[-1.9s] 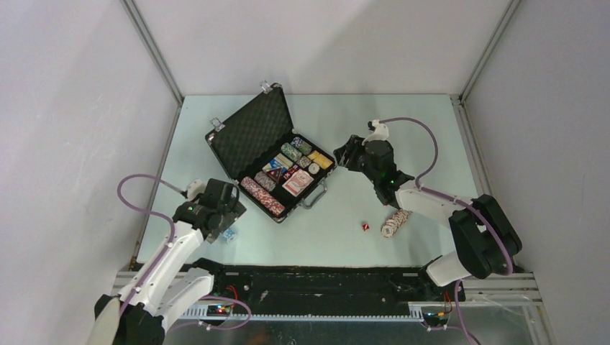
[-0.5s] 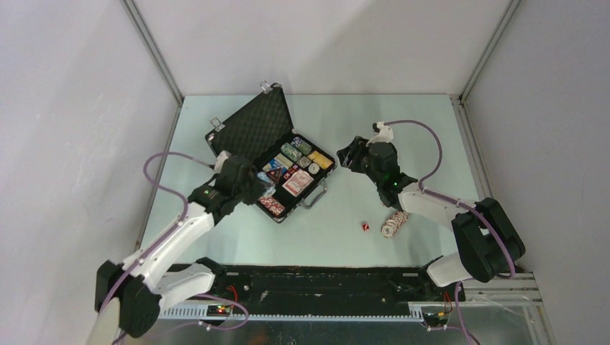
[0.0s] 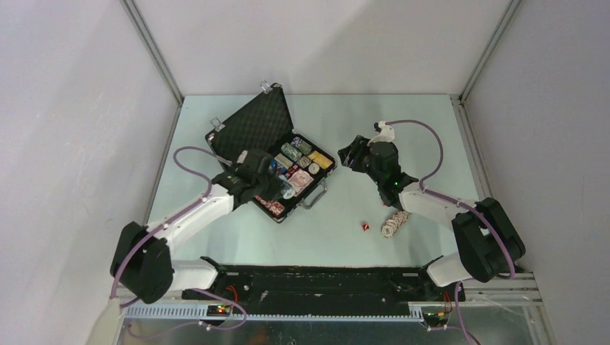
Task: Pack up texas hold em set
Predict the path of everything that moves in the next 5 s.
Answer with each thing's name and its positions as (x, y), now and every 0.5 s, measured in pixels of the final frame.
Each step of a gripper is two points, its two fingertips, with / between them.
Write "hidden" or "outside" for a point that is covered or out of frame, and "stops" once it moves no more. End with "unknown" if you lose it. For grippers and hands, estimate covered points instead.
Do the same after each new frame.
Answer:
robot's left gripper: (285, 191)/(289, 187) (290, 201)/(294, 195) (277, 196)/(281, 190) (268, 194)/(283, 173) (267, 183)/(288, 174) (315, 203)/(334, 217) (349, 205)/(365, 224) (363, 209)/(373, 229) (372, 217)/(379, 242) (374, 216)/(381, 241) (377, 215)/(383, 237)
robot's right gripper: (340, 151)/(351, 153) (340, 151)/(352, 153) (341, 151)/(352, 153) (339, 150)/(353, 154) (373, 151)/(395, 164) (407, 185)/(430, 201) (412, 195)/(428, 210) (411, 195)/(425, 207) (408, 199)/(420, 208) (405, 199)/(415, 206) (401, 200)/(410, 207)

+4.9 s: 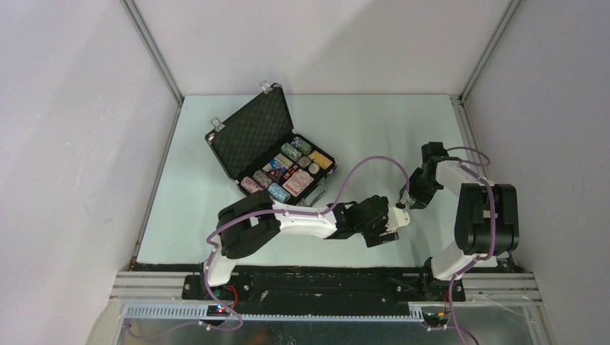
set of white and red poker chips: (396, 219) (396, 219) (396, 219) (396, 219) (395, 219) (391, 222) (385, 224) stops
robot's left gripper: (377, 215)/(383, 237) (377, 218)/(383, 239) (378, 219)/(383, 239) (379, 218)/(384, 237) (379, 219)/(384, 237) (369, 218)/(376, 238) (360, 214)/(369, 232) (356, 207)/(366, 225) (345, 202)/(356, 219) (325, 192)/(341, 208) (323, 186)/(341, 202)
robot's right gripper: (401, 200)/(410, 207) (400, 204)/(413, 214) (399, 209)/(416, 222) (394, 213)/(408, 223) (392, 216)/(401, 222) (386, 217)/(395, 224) (380, 216)/(389, 222) (373, 215)/(383, 221) (368, 205)/(388, 212) (374, 209)/(399, 221) (383, 216)/(400, 240)

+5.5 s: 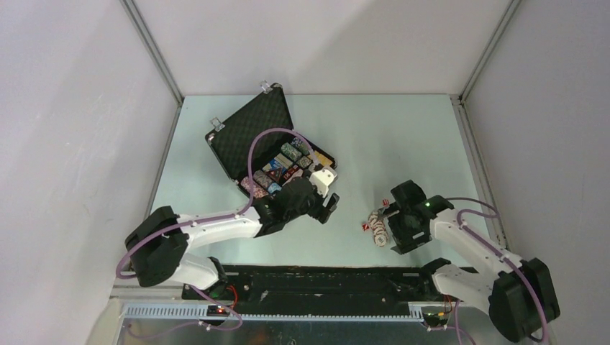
white and red poker chip: (377, 227) (377, 227) (377, 227) (377, 227) (377, 226) (378, 226) (379, 224) (383, 219) (378, 209) (360, 196) (341, 187)
robot's left gripper: (318, 190)/(335, 206) (319, 185)/(337, 200) (319, 185)/(337, 200) (319, 185)/(337, 200) (319, 185)/(337, 200) (319, 185)/(337, 200) (318, 187)/(336, 202) (318, 188)/(336, 203) (317, 187)/(335, 202) (298, 180)/(318, 192) (293, 176)/(313, 187)
robot's right gripper: (380, 221)/(392, 247) (376, 216)/(388, 241) (375, 218)/(388, 243) (373, 218)/(386, 241) (376, 223)/(383, 236) (378, 224)/(383, 232) (378, 224)/(382, 230) (385, 223)/(385, 223) (382, 208)/(382, 208) (364, 193)/(364, 193) (342, 180)/(342, 180)

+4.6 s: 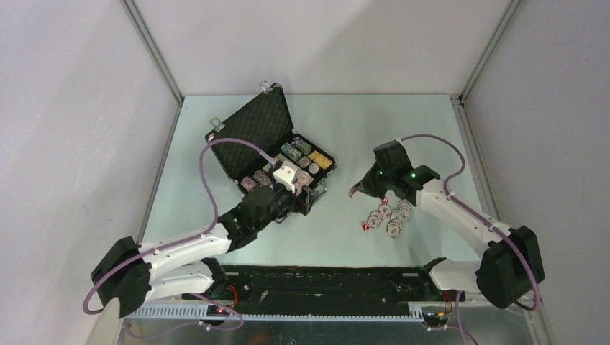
set of white and red poker chips: (389, 218) (389, 218) (389, 218) (389, 218) (389, 218) (389, 218) (387, 221) (385, 224) (383, 226) (382, 226) (378, 226)
white and red poker chip: (353, 193) (337, 185) (328, 193) hidden hidden hidden hidden hidden hidden hidden hidden
robot's left gripper: (297, 178)/(317, 190) (295, 178)/(315, 190) (314, 189)/(329, 207) (321, 198)/(324, 201) (333, 203)/(333, 203) (377, 226)/(377, 226) (387, 224)/(387, 224) (379, 223)/(382, 224) (368, 219)/(374, 221) (361, 206)/(367, 208) (352, 202)/(358, 205)
robot's right gripper: (357, 187)/(357, 187) (341, 180)/(341, 180) (334, 189)/(334, 189) (322, 198)/(323, 198) (369, 176)/(385, 192) (397, 216)/(416, 227) (392, 227)/(406, 237) (387, 224)/(394, 229) (393, 222)/(404, 230) (385, 222)/(389, 224) (379, 213)/(392, 221)

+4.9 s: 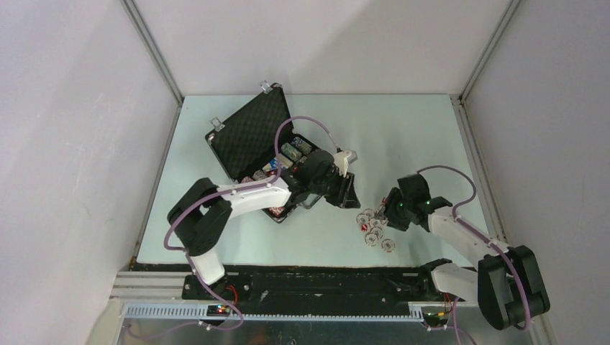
robot's left gripper: (354, 202)/(359, 205) (338, 198)/(345, 204) (319, 202)/(327, 209) (318, 196)/(327, 204) stops
robot's right gripper: (377, 216)/(388, 223) (390, 203)/(415, 215) (394, 211)/(416, 228) (392, 208)/(410, 222) (394, 210)/(407, 220) (387, 212)/(402, 222) (388, 210)/(402, 220) (391, 213)/(400, 219) (389, 214)/(398, 220) (388, 214)/(396, 220) (386, 218)/(395, 225)

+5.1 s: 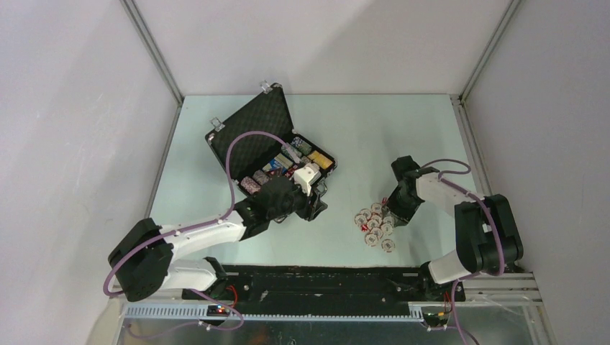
robot's right gripper: (385, 218)/(395, 225) (381, 219)/(397, 231) (382, 213)/(403, 223) (394, 229)/(395, 229) (390, 238)/(390, 238) (388, 229)/(388, 229) (384, 220)/(404, 228) (382, 222)/(404, 228) (379, 217)/(397, 222) (383, 217)/(393, 220) (382, 219)/(400, 223)

